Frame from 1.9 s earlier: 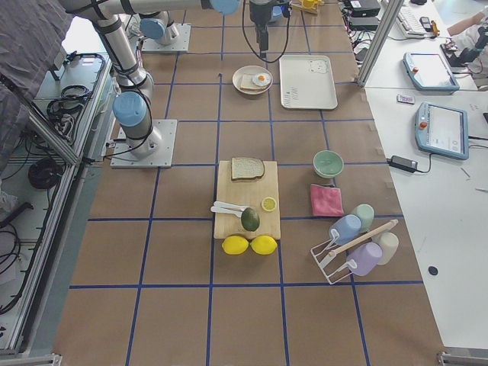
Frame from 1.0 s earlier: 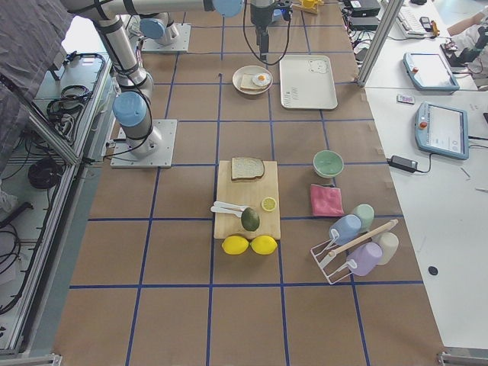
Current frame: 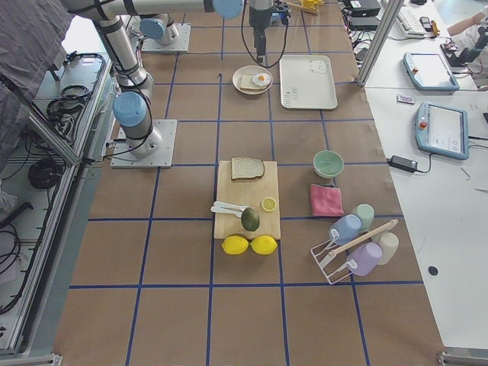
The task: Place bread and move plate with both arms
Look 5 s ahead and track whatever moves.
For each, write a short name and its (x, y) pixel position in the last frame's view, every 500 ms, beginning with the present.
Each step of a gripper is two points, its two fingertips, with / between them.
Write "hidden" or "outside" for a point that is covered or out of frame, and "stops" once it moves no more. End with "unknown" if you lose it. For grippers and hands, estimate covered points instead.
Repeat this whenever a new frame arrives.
robot's right gripper: (257, 49)/(260, 63) (257, 49)/(260, 63) (257, 60)/(259, 74) (251, 107)/(251, 120) (242, 140)/(241, 153) (240, 152)/(239, 164) (239, 157)/(238, 164) (238, 160)/(238, 162) (244, 159)/(244, 159) stops

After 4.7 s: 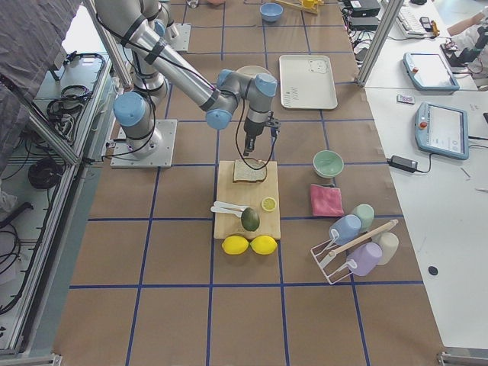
bread slice: (250, 171) (250, 171) (250, 171) (250, 171) (250, 171) (252, 170) (253, 169) (254, 147) (254, 123) (261, 91) (262, 76)
robot's right gripper: (245, 157)/(245, 157) (245, 156)/(245, 160) (245, 157)/(245, 163) (245, 160)/(245, 164) (244, 161)/(244, 162) (246, 161)/(246, 162) (247, 159)/(247, 159) (243, 145)/(243, 146) (248, 112)/(248, 112) (256, 75)/(256, 75) (256, 61)/(256, 62)

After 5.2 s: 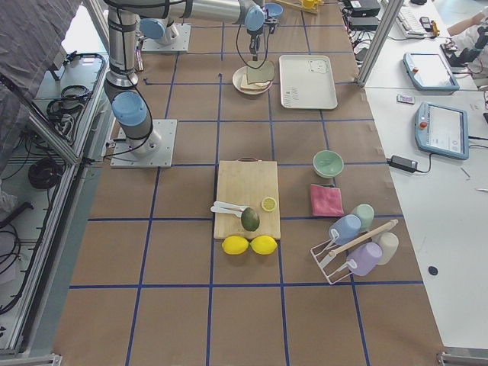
bread slice: (260, 72) (258, 75) (255, 77) (253, 80) (253, 80) (253, 80) (253, 80) (253, 80) (253, 80) (262, 74) (274, 67)
cream plate with egg toast: (252, 80) (252, 80) (252, 80) (252, 80) (252, 80) (252, 80) (252, 80) (252, 80) (252, 80) (261, 74) (272, 67)
robot's left gripper: outside outside outside outside (251, 8)/(253, 16) (250, 38)/(253, 44) (250, 55)/(253, 60) (249, 64)/(251, 68) (250, 70)/(251, 71) (253, 68)/(253, 68) (266, 60)/(266, 60)
robot's right gripper: (255, 61)/(255, 62) (252, 65)/(252, 65) (249, 67)/(249, 67) (250, 65)/(249, 66) (266, 55)/(264, 64) (280, 51)/(282, 63) (265, 42)/(271, 55) (260, 39)/(266, 53) stops

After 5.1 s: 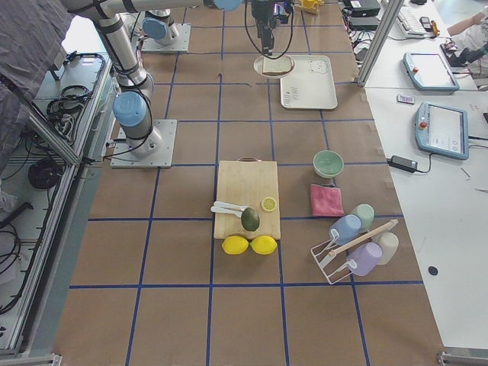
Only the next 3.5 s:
bread slice: (276, 66) (292, 68) (306, 70) (306, 72) stops
cream plate with egg toast: (274, 66) (289, 69) (303, 72) stops
robot's left gripper: (269, 59)/(269, 59) (289, 58)/(289, 58) (297, 63)/(298, 63) (297, 65)/(298, 65) (290, 50)/(295, 53) (272, 17)/(276, 24) outside outside

